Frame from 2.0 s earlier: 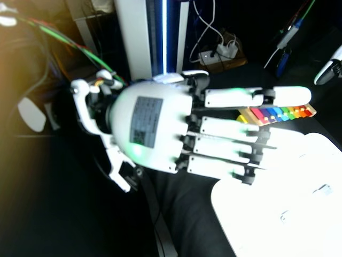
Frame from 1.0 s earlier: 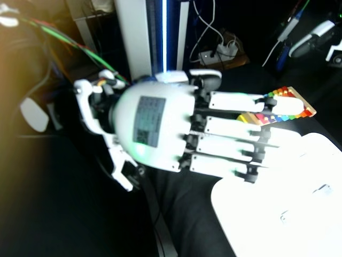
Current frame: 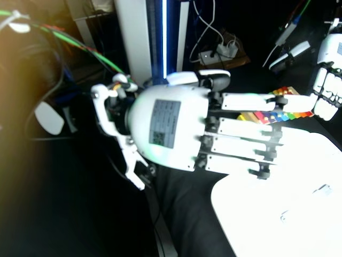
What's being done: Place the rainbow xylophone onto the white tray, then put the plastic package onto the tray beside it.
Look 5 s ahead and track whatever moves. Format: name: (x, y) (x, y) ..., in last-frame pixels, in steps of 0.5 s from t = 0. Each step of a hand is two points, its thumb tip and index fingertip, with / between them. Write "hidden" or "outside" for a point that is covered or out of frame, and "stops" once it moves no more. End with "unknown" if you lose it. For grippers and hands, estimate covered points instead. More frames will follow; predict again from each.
rainbow xylophone: (279, 107) (279, 107) (279, 107) (279, 107) (279, 107) (279, 107) (280, 107) (282, 108) (286, 107) (307, 104) (333, 109)
right robot hand: (270, 69)/(309, 108) (259, 69)/(291, 121) (252, 74)/(277, 126) (251, 83)/(274, 131) (250, 91)/(270, 135) (251, 95)/(269, 137) (254, 95)/(270, 137) (253, 95)/(269, 136) (256, 95)/(273, 135) (272, 91)/(297, 130) (299, 96)/(333, 135)

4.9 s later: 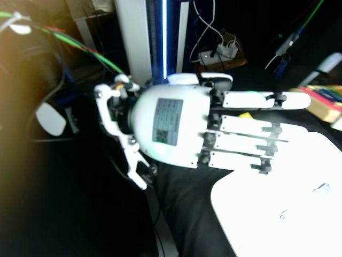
rainbow xylophone: (331, 103) (338, 136) (341, 167) (341, 172) (341, 173) (340, 176) (338, 181) (333, 188) (325, 195) stops
left robot hand: (232, 79)/(310, 101) (229, 73)/(312, 96) (235, 63)/(326, 79) (243, 59)/(340, 60) (249, 57)/(341, 53) (251, 56)/(341, 50) (254, 53)/(341, 46) (257, 50)/(341, 40) (260, 47)/(341, 36) (259, 43)/(341, 17) (228, 56)/(311, 60)
right robot hand: (297, 89)/(331, 127) (310, 123)/(339, 165) (320, 146)/(341, 189) (307, 159)/(341, 199) (301, 164)/(341, 202) (302, 167)/(341, 205) (305, 170)/(341, 207) (309, 177)/(341, 209) (305, 176)/(341, 209) (323, 146)/(341, 185) (329, 114)/(341, 153)

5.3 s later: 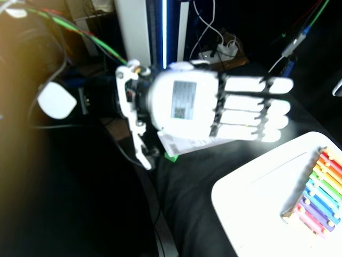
left robot hand: (209, 64)/(293, 85) (200, 72)/(271, 97) (191, 80)/(256, 112) (182, 86)/(242, 123) (173, 88)/(227, 130) (171, 91)/(222, 136) (174, 96)/(222, 143) (172, 102)/(220, 146) (169, 116)/(219, 150) (170, 124)/(217, 151) (175, 129)/(209, 150)
right robot hand: (333, 95)/(341, 134) (341, 80)/(341, 120) (331, 74)/(341, 115) (323, 72)/(341, 112) (316, 72)/(341, 112) (310, 75)/(341, 114) (306, 78)/(341, 116) (304, 78)/(341, 116) (301, 79)/(341, 116) (300, 79)/(341, 115) (298, 79)/(341, 114)

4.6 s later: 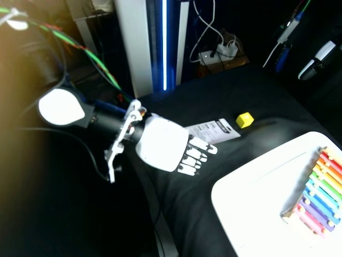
plastic package of pliers: (198, 137) (195, 133) (194, 130) (198, 129) (205, 129) (217, 129) (233, 138) (256, 151) (278, 162) (268, 168) (268, 168)
green cube: hidden hidden (151, 181) (140, 205) (146, 189) (148, 188) hidden hidden (148, 188) stops
left robot hand: (170, 125)/(217, 152) (176, 129)/(207, 149) (182, 133)/(200, 148) (187, 134)/(200, 148) (195, 132)/(209, 146) (209, 130)/(223, 144) (230, 132)/(245, 147) (259, 136)/(278, 147) (289, 140)/(310, 146) (302, 131)/(341, 145) (315, 131)/(341, 145)

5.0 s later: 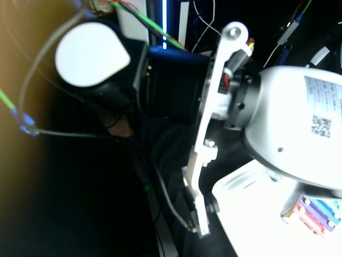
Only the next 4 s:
rainbow xylophone: (325, 195) (325, 195) (327, 198) (329, 201) (334, 206) (338, 211) stops
plastic package of pliers: (268, 168) (275, 171) (272, 180) (268, 188) (264, 202) (266, 209) stops
white tray: (299, 209) (299, 209) (302, 212) (305, 216) (312, 223) (318, 229) stops
left robot hand: (315, 131)/(341, 145) (321, 139)/(341, 158) (298, 147)/(327, 171) (275, 155)/(312, 185) (244, 159)/(301, 203) (239, 145)/(307, 198) (239, 139)/(310, 193) (247, 119)/(319, 167) (230, 99)/(317, 130)
right robot hand: (295, 81)/(339, 116) (291, 80)/(333, 116) (288, 80)/(329, 117) (284, 80)/(324, 118) (281, 80)/(318, 118) (279, 79)/(316, 118) (279, 80)/(315, 118) (282, 84)/(324, 118) (282, 77)/(341, 99)

